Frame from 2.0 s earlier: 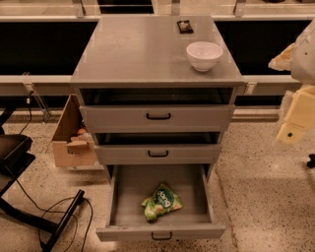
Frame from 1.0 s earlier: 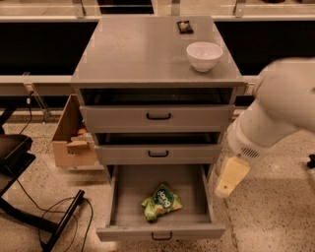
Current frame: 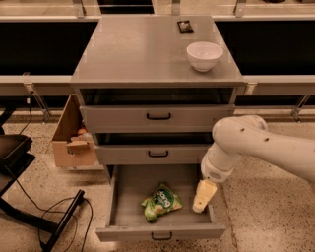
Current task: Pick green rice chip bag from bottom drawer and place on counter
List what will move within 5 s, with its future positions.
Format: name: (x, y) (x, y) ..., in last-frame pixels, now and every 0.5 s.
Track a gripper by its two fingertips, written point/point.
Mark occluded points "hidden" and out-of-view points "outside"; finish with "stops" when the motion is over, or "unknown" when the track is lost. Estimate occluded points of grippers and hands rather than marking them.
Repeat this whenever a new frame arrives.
robot gripper with yellow fingers: (197, 211)/(202, 165) (195, 212)/(199, 167) (188, 217)/(194, 176) (187, 213)/(190, 175) (186, 219)/(186, 184) (183, 218)/(181, 183) (176, 216)/(167, 182) (168, 213)/(157, 182) (162, 210)/(155, 186) (159, 208)/(154, 190) (158, 207)/(155, 194)

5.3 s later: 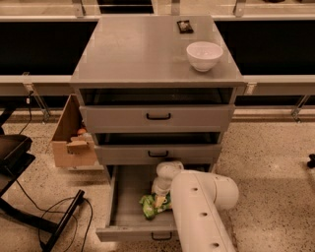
green rice chip bag: (159, 203) (162, 195) (165, 187) (167, 189) (171, 190) (172, 152) (176, 123) (180, 107) (177, 92) (162, 49) (150, 32)
robot gripper with yellow fingers: (157, 207)/(156, 196) (159, 199)/(158, 189) (161, 190)/(161, 181) (163, 193)/(162, 183) (166, 195)/(165, 184) (167, 157)/(167, 146) (170, 129)/(172, 118) (174, 113)/(175, 102) (171, 99)/(172, 89) (157, 56)/(159, 45) (147, 38)/(149, 28)

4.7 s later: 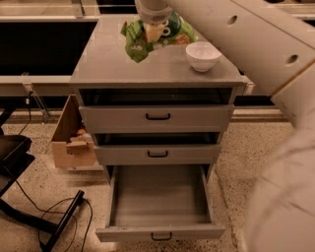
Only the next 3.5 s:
green rice chip bag: (157, 34) (147, 30) (137, 26) (130, 23) (130, 21) (133, 41) (134, 47) (134, 47)
robot gripper with yellow fingers: (152, 42)/(154, 31) (145, 36)/(147, 27) (137, 30)/(139, 22) (132, 26)/(134, 19) (132, 25)/(134, 17) (136, 38)/(134, 24) (138, 43)/(134, 27) outside

